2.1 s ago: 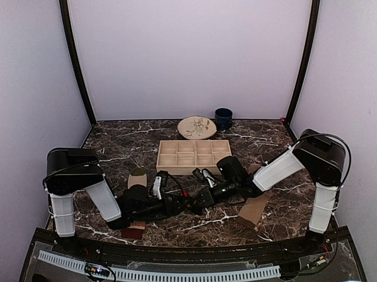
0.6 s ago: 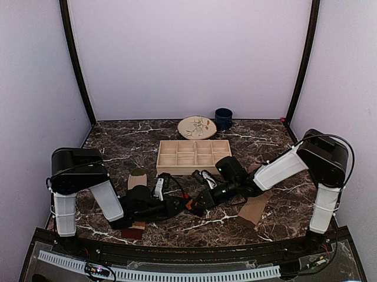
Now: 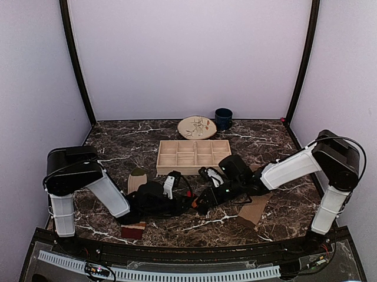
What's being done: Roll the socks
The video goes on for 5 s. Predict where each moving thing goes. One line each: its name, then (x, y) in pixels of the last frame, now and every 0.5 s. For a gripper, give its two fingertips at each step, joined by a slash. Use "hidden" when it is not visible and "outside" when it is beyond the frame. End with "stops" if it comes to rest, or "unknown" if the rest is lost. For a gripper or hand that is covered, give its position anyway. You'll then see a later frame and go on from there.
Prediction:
black, red and orange sock: (195, 203) (196, 202) (195, 200) (193, 198) (191, 198) hidden hidden (189, 197) (191, 196) (196, 193) (196, 188)
robot's left gripper: (189, 201)/(190, 202) (189, 199)/(191, 200) (190, 198)/(192, 199) (190, 200)/(192, 200) (190, 200)/(191, 201) (188, 200)/(189, 201) (186, 198)/(192, 200) (183, 195)/(189, 198) (180, 194)/(186, 196) (177, 195)/(183, 197) (181, 197)/(187, 199)
robot's right gripper: (197, 203)/(203, 200) (203, 195)/(210, 192) (199, 203)/(209, 193) (193, 211)/(203, 197) (193, 206)/(200, 196) (194, 204)/(196, 201) (195, 203)/(197, 201) (197, 203)/(198, 201) (197, 205)/(198, 203) (200, 199)/(201, 197) (203, 193)/(204, 192)

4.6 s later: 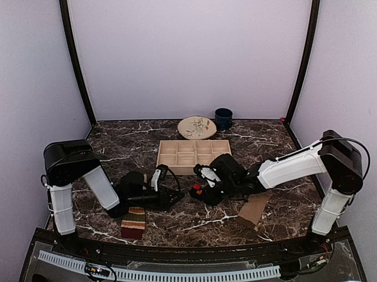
black, red and orange sock: (197, 192) (196, 186) (195, 179) (189, 165) (183, 153) (184, 156) (184, 157) stops
robot's left gripper: (177, 195)/(182, 197) (185, 197)/(190, 200) (188, 197)/(194, 199) (181, 199)/(187, 201) (174, 201)/(180, 203) (171, 201)/(177, 204) stops
robot's right gripper: (202, 196)/(203, 195) (203, 192)/(204, 191) (201, 185)/(202, 185) (195, 162)/(197, 161) (188, 152)/(189, 151) (188, 155)/(190, 155) (187, 158)/(189, 157) (186, 161)/(187, 160) (183, 162)/(190, 158) (187, 159)/(195, 155) (183, 149)/(191, 145)

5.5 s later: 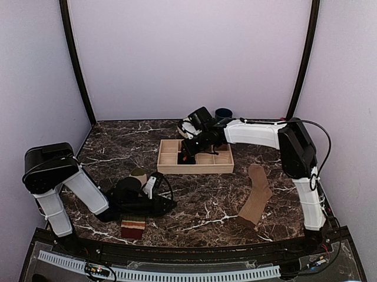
robot's left gripper: (170, 202)/(176, 204) (170, 203)/(176, 204) (170, 203)/(176, 205) (171, 203)/(176, 204) (172, 202)/(177, 204) (172, 202)/(177, 204) (172, 202)/(178, 204) (171, 201)/(177, 203) (169, 175)/(178, 178) (159, 154)/(174, 165) (147, 154)/(158, 160)
robot's right gripper: (182, 151)/(189, 148) (178, 152)/(184, 150) (174, 154)/(180, 151) (175, 155)/(182, 151) (178, 150)/(185, 146) (186, 161)/(191, 158) (185, 161)/(191, 158) (186, 144)/(194, 140) (198, 135)/(212, 129) (210, 129)/(233, 124) (198, 130)/(219, 125)

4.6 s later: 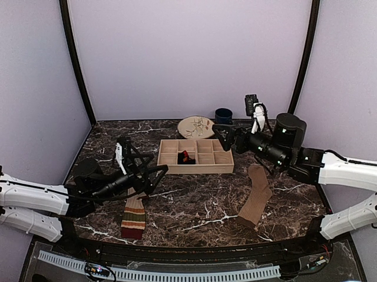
robot's left gripper: (153, 155)/(167, 167) (141, 158)/(154, 162) (129, 164)/(139, 164) (121, 165)/(142, 163) (112, 173)/(132, 170) (108, 182)/(129, 179) (102, 183)/(122, 176) (93, 187)/(112, 177) (92, 187)/(110, 177) stops
robot's right gripper: (212, 127)/(232, 122) (195, 144)/(218, 136) (196, 162)/(219, 149) (197, 175)/(220, 159) (197, 190)/(218, 172) (176, 213)/(193, 189) (153, 233)/(161, 207) (137, 239)/(143, 214) (133, 241)/(138, 218) (134, 241)/(136, 223) (134, 242)/(135, 228)

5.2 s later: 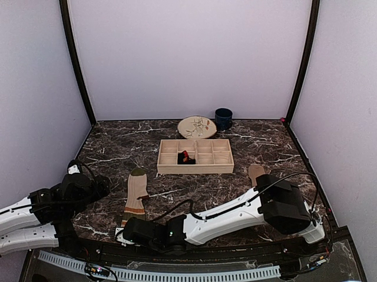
beige striped sock: (135, 204) (135, 204) (135, 204) (135, 204) (135, 203) (135, 202) (135, 201) (135, 200) (135, 197) stops
robot's left gripper: (89, 189)/(108, 179) (88, 189)/(107, 179) (88, 189)/(107, 180) (88, 189)/(107, 180) (88, 189)/(107, 180) (88, 189)/(107, 180) (89, 190)/(107, 181) (89, 191)/(108, 182) (90, 191)/(109, 182) (93, 193)/(112, 186) (99, 194)/(118, 190)
robot's right gripper: (134, 241)/(135, 229) (134, 239)/(135, 233) (135, 237)/(135, 235) (136, 236)/(136, 235) (135, 235)/(135, 234) (135, 235)/(135, 235) (133, 232)/(133, 231) (132, 225)/(132, 224) (134, 216)/(134, 216) (135, 211)/(135, 211) (135, 203)/(135, 203)

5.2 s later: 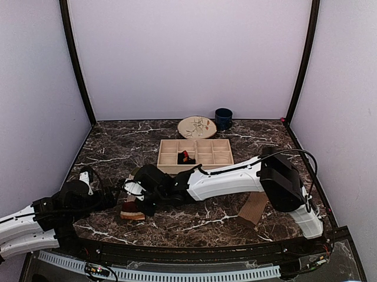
robot's left gripper: (101, 194)/(119, 190) (108, 193)/(125, 192) (111, 198)/(129, 198) (113, 202)/(130, 203) (115, 205)/(129, 206) (118, 204)/(132, 204) stops
robot's right gripper: (136, 203)/(136, 202) (137, 200)/(137, 200) (141, 199)/(141, 199) (140, 202)/(140, 201) (140, 202)/(141, 202) (142, 206)/(145, 203) (142, 201)/(145, 196) (146, 216)/(150, 206) (142, 220)/(145, 209) (139, 221)/(142, 210) (138, 223)/(140, 213)

